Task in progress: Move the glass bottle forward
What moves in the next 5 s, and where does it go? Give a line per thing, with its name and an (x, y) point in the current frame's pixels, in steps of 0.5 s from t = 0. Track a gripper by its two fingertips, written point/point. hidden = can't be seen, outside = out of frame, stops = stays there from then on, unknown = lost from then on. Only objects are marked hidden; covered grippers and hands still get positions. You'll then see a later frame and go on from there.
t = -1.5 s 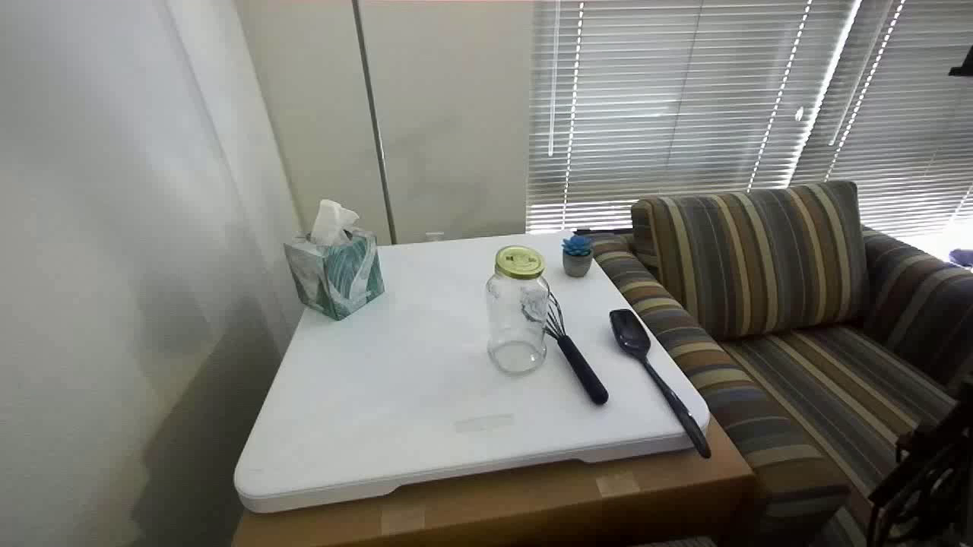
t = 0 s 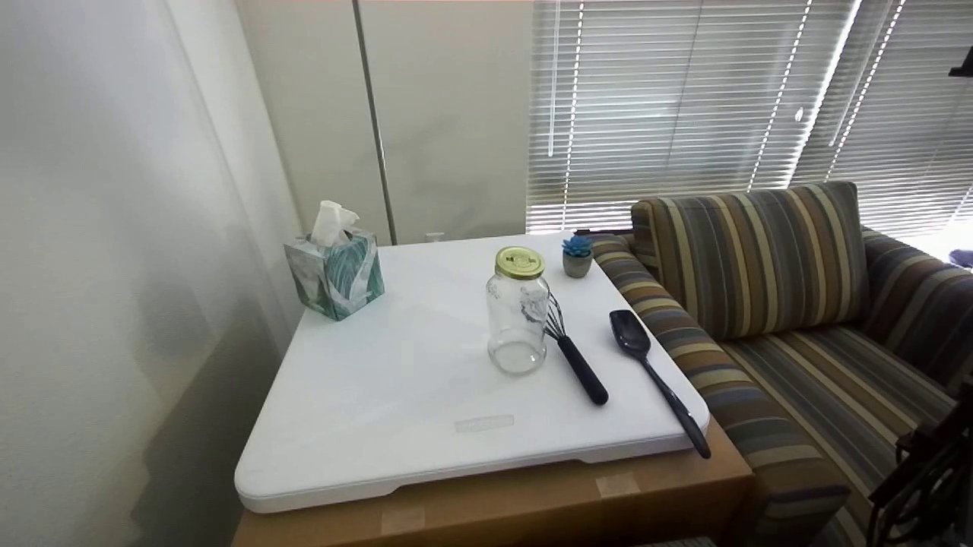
black robot gripper: outside outside (832, 9)/(894, 0) (784, 78)/(847, 63) (730, 157)/(793, 136) (679, 218)/(755, 197) (641, 272)/(727, 252) (623, 314)/(707, 292) (613, 331)/(685, 312) (601, 335)/(654, 324) (606, 340)/(626, 335)

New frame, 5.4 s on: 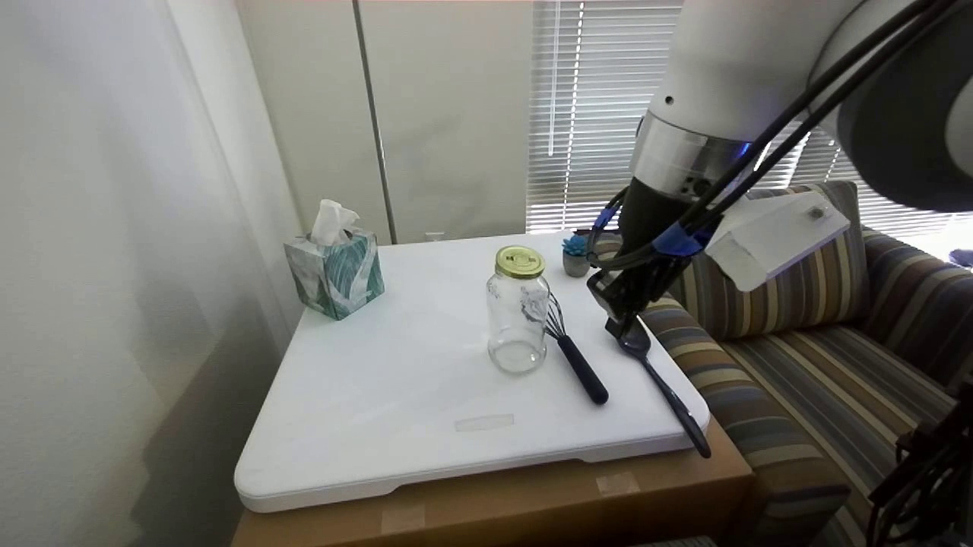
glass jar with gold lid: (517, 310) (517, 310) (517, 310) (517, 310) (517, 310) (516, 310) (515, 310) (514, 308) (511, 302) (503, 287) (495, 273)
black robot gripper: (614, 336)/(622, 333) (612, 336)/(620, 333) (608, 334)/(616, 331) (575, 339)/(583, 336) (558, 340)/(566, 337) (546, 346)/(553, 343) (534, 351)/(541, 348) (527, 354)/(535, 351) (520, 352)/(528, 349) (512, 332)/(520, 329) (506, 316)/(513, 313)

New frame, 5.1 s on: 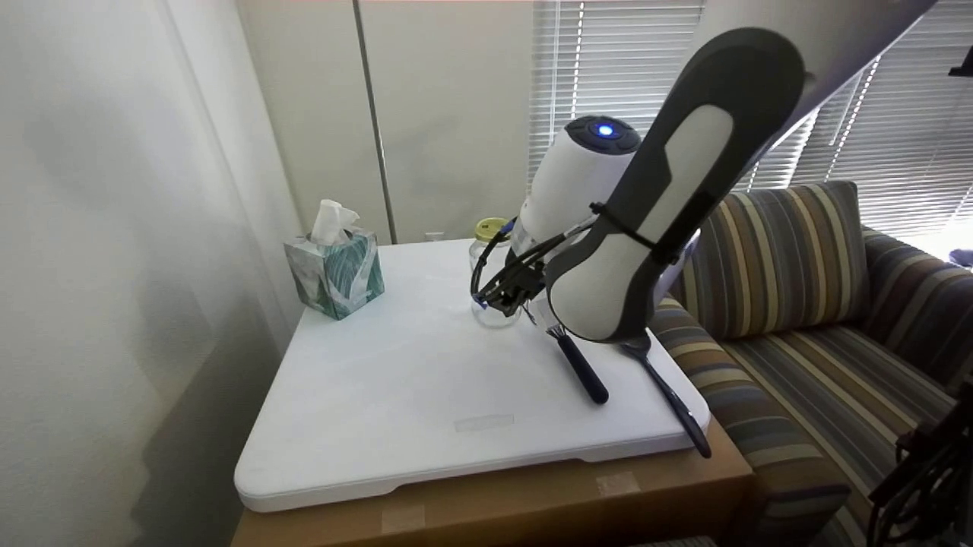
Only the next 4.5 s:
glass jar with gold lid: (494, 272) (490, 266) (486, 260) (483, 255) (479, 251) stops
black robot gripper: (505, 315)/(512, 311) (503, 309)/(510, 306) (499, 305)/(505, 302) (496, 300)/(502, 297) (496, 295)/(502, 292) (494, 298)/(500, 295) (489, 308)/(495, 305) (494, 301)/(501, 298) (493, 272)/(500, 270) (490, 224)/(529, 225)

